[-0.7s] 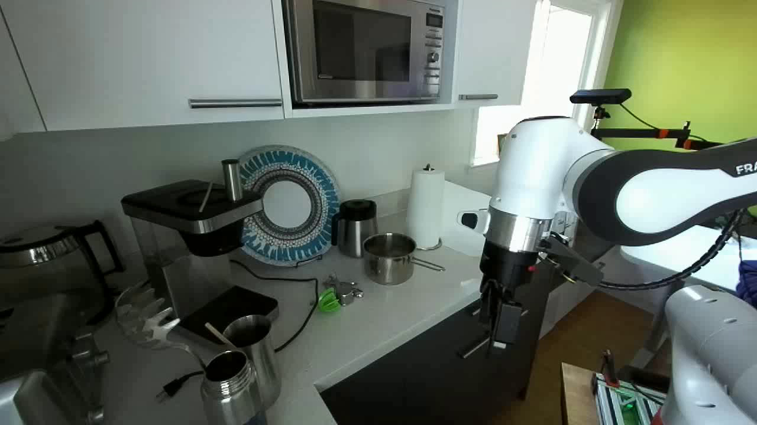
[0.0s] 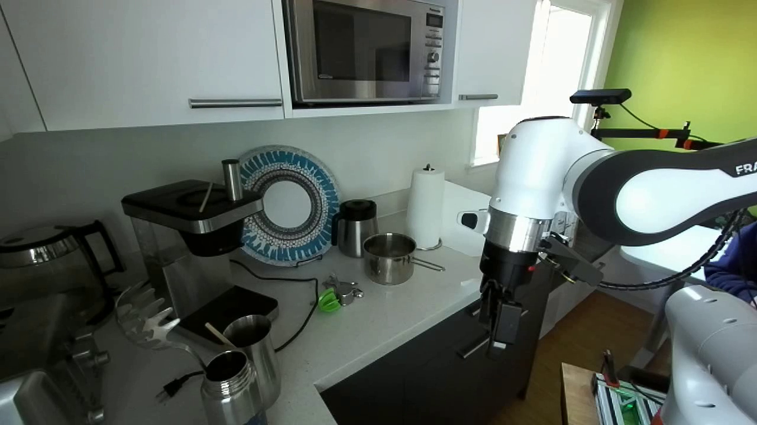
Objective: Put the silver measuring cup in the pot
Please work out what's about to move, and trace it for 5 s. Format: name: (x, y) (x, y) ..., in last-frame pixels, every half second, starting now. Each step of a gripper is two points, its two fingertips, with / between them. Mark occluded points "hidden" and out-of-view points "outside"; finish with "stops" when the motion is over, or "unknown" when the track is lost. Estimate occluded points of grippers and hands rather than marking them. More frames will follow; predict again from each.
gripper: (483, 322)/(492, 355) (483, 322)/(492, 355) (441, 257)/(437, 281) (419, 237)/(409, 255) (419, 236)/(411, 253) (428, 237)/(428, 253) (416, 236)/(416, 254) (397, 249)/(403, 270) (377, 268)/(387, 288) (354, 272)/(366, 292) (344, 279)/(356, 299)

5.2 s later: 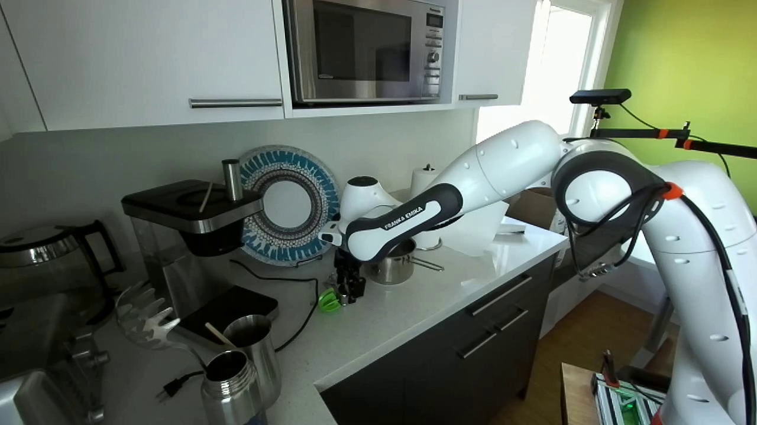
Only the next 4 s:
silver measuring cup: (342, 289) (341, 290) (331, 272) (360, 253) (380, 237) (400, 221) (406, 224) (398, 239) (389, 248)
green plastic utensil: (329, 302) (329, 302) (322, 308) (324, 318) stops
gripper: (341, 283)/(353, 302) (342, 287)/(349, 299) (331, 262)/(337, 276) (357, 240)/(363, 253) (402, 236)/(407, 247) (410, 211)/(410, 223) (415, 217)/(411, 229) (405, 228)/(401, 241) (400, 228)/(393, 249)

